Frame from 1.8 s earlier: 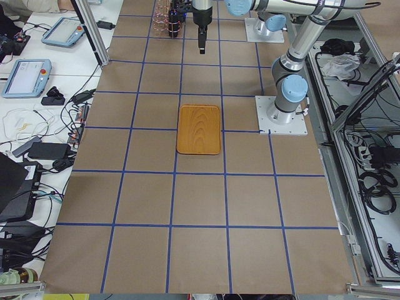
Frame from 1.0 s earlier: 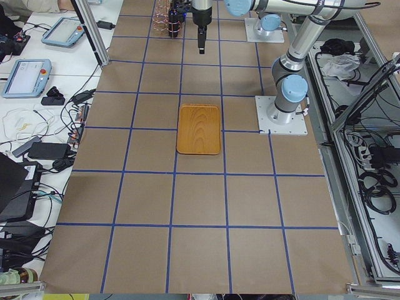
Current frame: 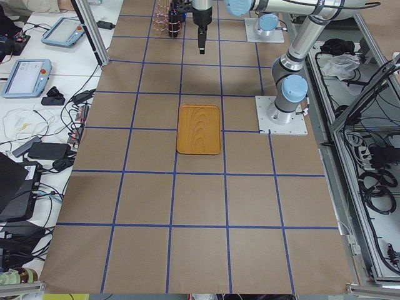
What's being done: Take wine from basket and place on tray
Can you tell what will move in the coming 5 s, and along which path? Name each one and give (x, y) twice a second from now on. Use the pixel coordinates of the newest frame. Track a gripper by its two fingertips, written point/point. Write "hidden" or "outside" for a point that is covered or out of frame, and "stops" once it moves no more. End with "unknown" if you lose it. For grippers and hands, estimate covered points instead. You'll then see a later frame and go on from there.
dark wine bottle: (175, 15) (175, 15) (175, 15) (175, 13) (179, 6) (195, 13) (199, 27) (199, 42) (199, 58) stops
robot's right gripper: outside outside outside outside outside outside (199, 22)/(201, 18) (199, 39)/(201, 36) (201, 46)/(203, 42) (189, 32)/(196, 23) outside

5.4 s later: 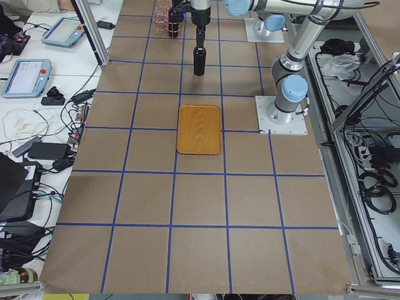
dark wine bottle: (199, 59) (199, 59) (199, 59) (199, 59) (199, 59) (199, 59) (199, 58) (198, 58) (190, 64) (192, 81) (194, 99)
robot's left gripper: (201, 55)/(202, 43) (202, 42)/(204, 30) (202, 33)/(206, 22) (197, 37)/(202, 26) (196, 47)/(201, 37) (197, 50)/(201, 41) (198, 49)/(200, 44) (196, 47)/(198, 43) (189, 50)/(191, 47) (184, 72)/(187, 68) (189, 96)/(192, 91)

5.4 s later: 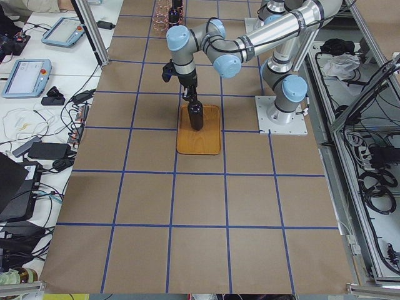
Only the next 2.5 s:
robot's left gripper: (193, 103)/(194, 98) (193, 105)/(195, 99) (194, 103)/(197, 90) (188, 82)/(190, 68) (191, 59)/(193, 47) (196, 53)/(199, 40)

